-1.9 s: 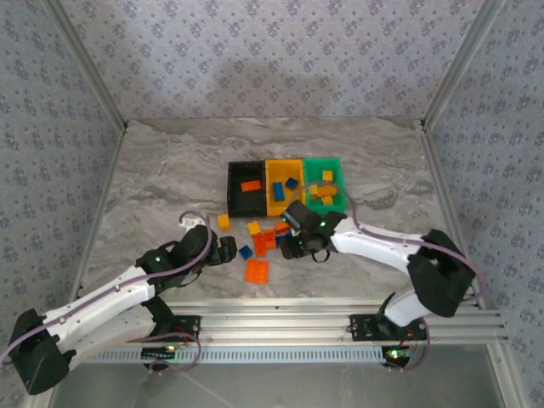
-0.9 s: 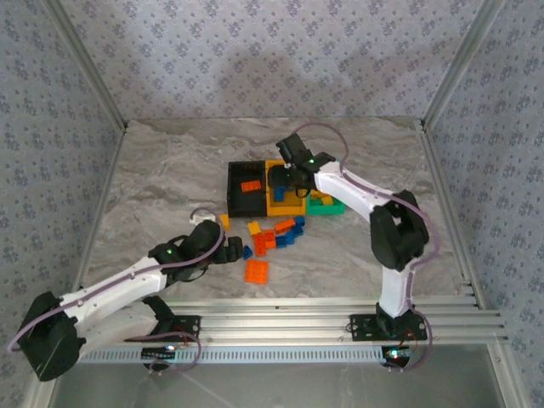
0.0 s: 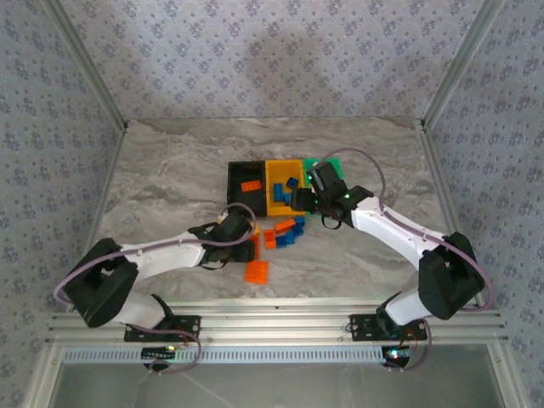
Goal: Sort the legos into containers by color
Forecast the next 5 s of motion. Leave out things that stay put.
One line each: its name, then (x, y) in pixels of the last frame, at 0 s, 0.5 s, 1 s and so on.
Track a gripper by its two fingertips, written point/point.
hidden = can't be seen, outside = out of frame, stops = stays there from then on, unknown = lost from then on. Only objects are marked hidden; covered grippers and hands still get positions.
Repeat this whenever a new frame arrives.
robot's left gripper: (231, 251)/(249, 251) (221, 255)/(243, 255) (214, 253)/(232, 252) (201, 256)/(218, 254) (208, 257)/(228, 255) (212, 257)/(221, 256) (262, 196)/(271, 196) (279, 178)/(300, 179) (254, 196)/(283, 198) (212, 234)/(241, 232) (204, 236)/(234, 233)
robot's right gripper: (296, 200)/(316, 202) (296, 198)/(316, 201) (296, 198)/(317, 201) (298, 197)/(318, 199) (300, 198)/(320, 200) (304, 199)/(324, 202) (311, 206)/(331, 209) (314, 221)/(334, 224) (287, 241)/(305, 239) (287, 238)/(297, 237) (295, 232)/(301, 231)

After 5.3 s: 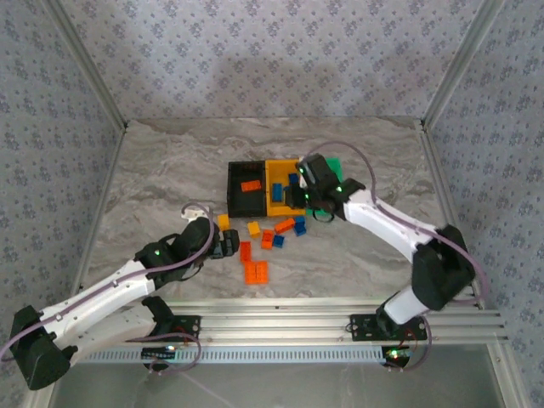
small yellow lego brick: (224, 222) (224, 222) (224, 222) hidden hidden hidden hidden hidden hidden (314, 198) (314, 198)
robot's left gripper: (202, 239)/(232, 235) (195, 243)/(224, 237) (207, 235)/(233, 232) (211, 228)/(231, 226) (220, 226)/(229, 225) (280, 194)/(289, 195) (306, 178)/(315, 180) (307, 179)/(316, 181) (314, 171)/(334, 173) (277, 181)/(306, 183) (210, 230)/(239, 226)
robot's right gripper: (289, 198)/(295, 198) (278, 179)/(293, 181) (282, 179)/(300, 181) (287, 179)/(305, 181) (295, 188)/(313, 190) (334, 197)/(352, 205) (344, 185)/(358, 196) (330, 180)/(344, 190) (349, 180)/(364, 192) (311, 209)/(330, 213) (267, 274)/(285, 262)

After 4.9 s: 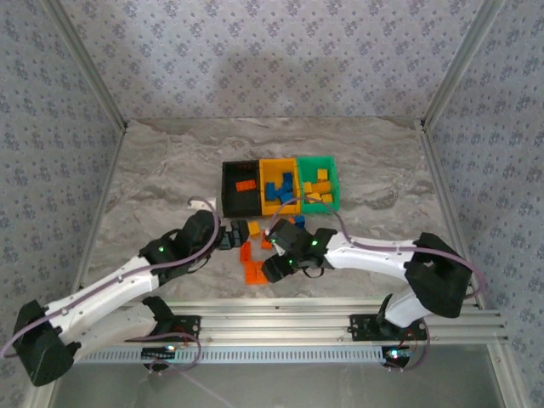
long orange lego brick: (262, 272) (265, 274) (273, 275) (284, 277) (286, 277) hidden (237, 189) (238, 192) (240, 196) stops
robot's left gripper: (214, 227)/(243, 224) (201, 238)/(230, 231) (197, 240)/(226, 232) (194, 240)/(222, 232) (193, 243)/(221, 236) (195, 244)/(224, 237) (200, 247)/(229, 242) (224, 255)/(252, 256) (243, 270)/(260, 274) (244, 277)/(252, 280) (233, 226)/(242, 226)
robot's right gripper: (269, 271)/(287, 260) (260, 269)/(277, 257) (283, 272)/(301, 261) (277, 278)/(298, 270) (284, 279)/(298, 274) (274, 231)/(283, 229) (235, 178)/(248, 175) (245, 174)/(265, 171) (279, 182)/(300, 181) (292, 180)/(312, 181) (298, 188)/(318, 191)

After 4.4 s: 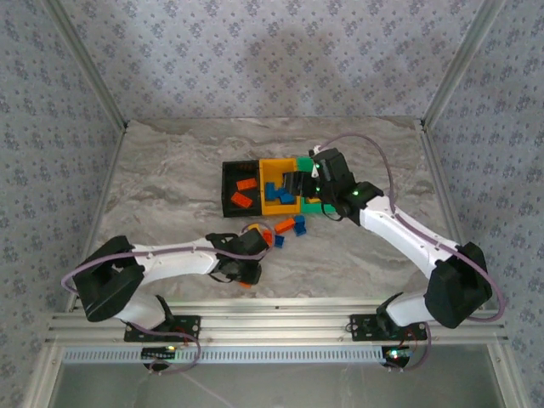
long orange lego brick: hidden hidden hidden (246, 252) (246, 252) (242, 253) hidden (240, 190) stops
long orange lego brick: (247, 277) hidden hidden hidden (245, 190) stops
robot's left gripper: (245, 274)/(254, 276) (234, 245)/(243, 246) (234, 184)/(246, 183) (236, 183)/(260, 183) (233, 241)/(257, 245) (238, 247)/(249, 248) (235, 218)/(244, 218) (239, 180)/(251, 180) (237, 164)/(266, 163) (219, 222)/(248, 222) (201, 243)/(229, 237)
robot's right gripper: (290, 180)/(311, 181) (297, 186)/(317, 188) (303, 198)/(324, 200) (305, 199)/(326, 202) (306, 203)/(326, 206) (307, 201)/(328, 204) (308, 201)/(329, 204) (312, 201)/(332, 205) (313, 204)/(334, 208) (291, 226)/(312, 226) (294, 233)/(314, 231)

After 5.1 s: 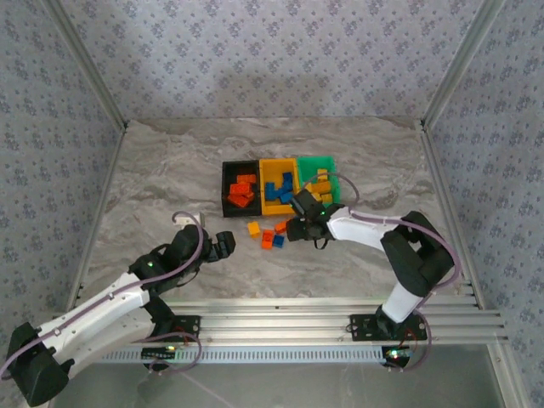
robot's left gripper: (201, 243)/(228, 236) (200, 243)/(227, 236) (199, 246)/(226, 237) (199, 248)/(226, 239) (202, 245)/(230, 237) (236, 229)/(260, 228) (241, 230)/(258, 229) (244, 232)/(254, 231) (283, 198)/(293, 199) (318, 177)/(327, 178) (311, 173)/(333, 175)
robot's right gripper: (294, 232)/(313, 229) (296, 232)/(306, 229) (292, 217)/(301, 215) (274, 180)/(284, 180) (273, 174)/(292, 176) (292, 206)/(312, 208) (298, 204)/(318, 206) (301, 206)/(321, 208) (327, 220)/(347, 226) (336, 230)/(356, 237) (331, 229)/(352, 236)

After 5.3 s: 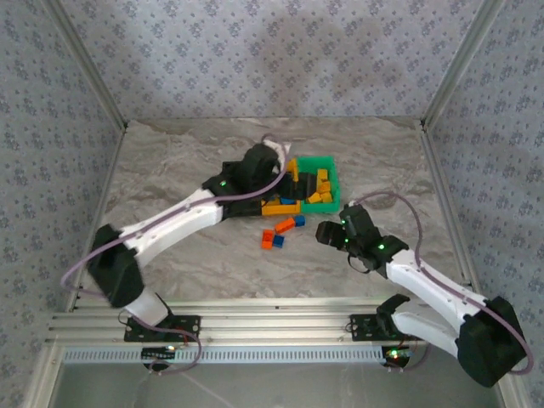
small blue lego brick: (278, 241) hidden hidden (296, 248) hidden hidden hidden hidden (277, 182) stops
robot's left gripper: (286, 177)/(314, 181) (219, 232)/(247, 231) (202, 238)/(230, 233) (200, 239)/(228, 233) (197, 240)/(225, 233) (193, 243)/(221, 235) (194, 245)/(223, 237) (208, 244)/(237, 241) (254, 236)/(277, 241) (255, 241)/(272, 246) (262, 239)/(271, 242)
robot's right gripper: (321, 230)/(342, 236) (276, 240)/(295, 238) (281, 239)/(295, 238) (301, 245)/(322, 245) (289, 246)/(309, 244) (293, 246)/(303, 244) (274, 187)/(283, 186) (264, 180)/(284, 180) (299, 195)/(320, 197) (312, 196)/(333, 200) (314, 198)/(335, 203)

